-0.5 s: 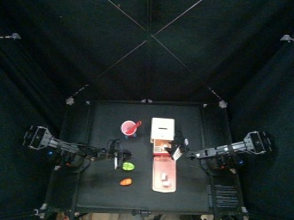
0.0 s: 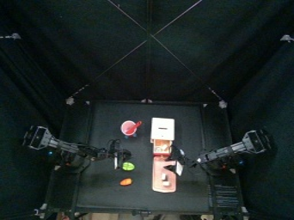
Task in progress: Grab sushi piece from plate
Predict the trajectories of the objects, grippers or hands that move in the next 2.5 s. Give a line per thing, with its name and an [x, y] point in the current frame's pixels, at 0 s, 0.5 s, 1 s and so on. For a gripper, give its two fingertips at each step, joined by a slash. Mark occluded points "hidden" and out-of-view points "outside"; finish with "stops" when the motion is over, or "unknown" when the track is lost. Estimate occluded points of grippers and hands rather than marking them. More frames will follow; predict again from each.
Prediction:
robot's right gripper: [164, 166]/[166, 158] [164, 178]/[165, 169] [163, 180]/[164, 171] stops

